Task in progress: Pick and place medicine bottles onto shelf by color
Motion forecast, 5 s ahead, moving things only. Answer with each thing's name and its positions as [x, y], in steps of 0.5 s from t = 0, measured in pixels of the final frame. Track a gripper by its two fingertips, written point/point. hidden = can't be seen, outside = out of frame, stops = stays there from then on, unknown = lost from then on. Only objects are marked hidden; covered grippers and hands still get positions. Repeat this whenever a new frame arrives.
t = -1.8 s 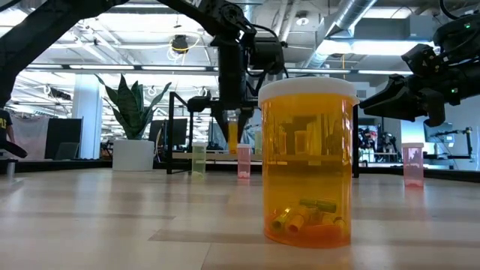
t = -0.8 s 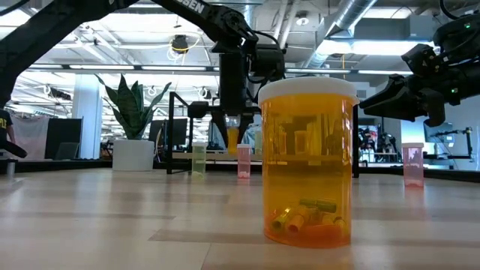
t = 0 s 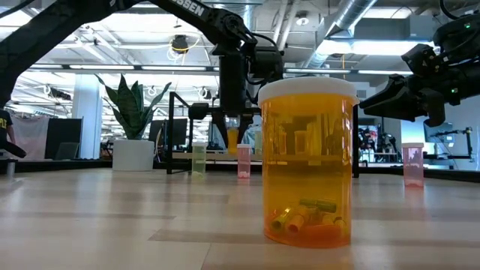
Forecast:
robot's left gripper: [229, 146]/[236, 147] [229, 146]/[236, 147] [226, 146]/[239, 147] [226, 144]/[245, 145] [222, 105]/[241, 103] [191, 72]/[208, 66] [182, 101]/[195, 91] [185, 96]/[196, 89] [191, 111]/[202, 108] [189, 104]/[202, 104] [188, 115]/[202, 113]

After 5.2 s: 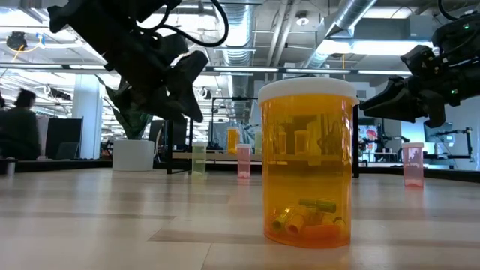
robot's left gripper: [188, 122]/[202, 120] [192, 87]/[202, 82] [175, 80]/[181, 71] [165, 94]/[168, 83] [185, 117]/[194, 109] [181, 134]/[195, 131] [190, 144]/[207, 142] [192, 155]/[213, 153] [193, 158]/[214, 157] [200, 162]/[213, 161] [203, 162]/[212, 162]

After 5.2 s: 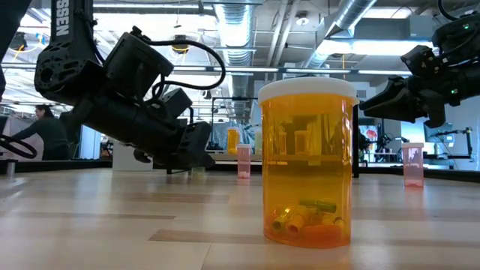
green pill bottle: [199, 160] [199, 160] [215, 142] [231, 110] [251, 112] [253, 121] [255, 132] [258, 137] stops
robot's left gripper: [206, 164]/[214, 165] [208, 164]/[214, 164] [222, 145]/[228, 145] [235, 114]/[241, 113] [258, 116]/[265, 115] [249, 120]/[256, 119] [262, 135]/[269, 135] [256, 137]/[263, 136] [253, 140]/[260, 139] [258, 141]/[265, 141] [257, 143]/[264, 143]

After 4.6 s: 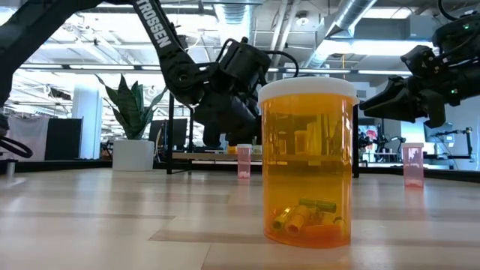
robot's left gripper: [258, 142]/[265, 141] [260, 144]/[267, 144] [260, 144]/[266, 144] [260, 144]/[266, 144] [261, 145]/[267, 144] [259, 147]/[268, 146] [257, 146]/[272, 144] [256, 139]/[273, 135] [257, 125]/[274, 121] [256, 110]/[273, 106] [265, 86]/[284, 81]

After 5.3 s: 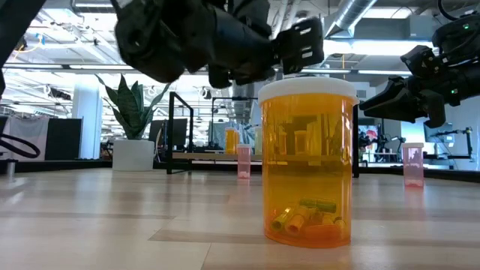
robot's left gripper: [275, 74]/[297, 68] [257, 89]/[282, 85] [271, 77]/[298, 71] [215, 47]/[234, 44] [159, 3]/outside [123, 7]/outside [126, 38]/[121, 26] [124, 75]/[124, 68] [121, 87]/[122, 82] stops
robot's right gripper: [364, 113]/[359, 107] [364, 113]/[359, 107] [364, 113]/[359, 107] [364, 113]/[359, 107] [364, 113]/[359, 107] [364, 113]/[359, 107] [364, 113]/[359, 107] [364, 113]/[359, 107] [362, 113]/[359, 108] [359, 88]/[357, 99] [363, 104]/[362, 116]

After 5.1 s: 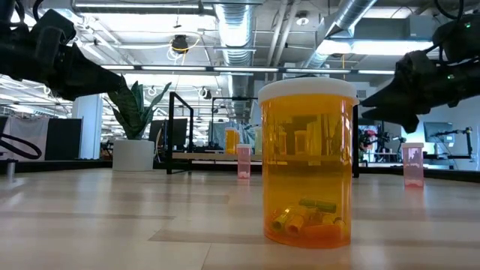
robot's right gripper: [362, 103]/[362, 116] [358, 101]/[362, 120] [357, 64]/[357, 85] [351, 56]/[355, 75] [389, 91]/[414, 101] [407, 117]/[437, 121] [403, 123]/[434, 127] [398, 131]/[445, 137] [392, 152]/[438, 159] [391, 167]/[432, 171] [388, 174]/[419, 177]

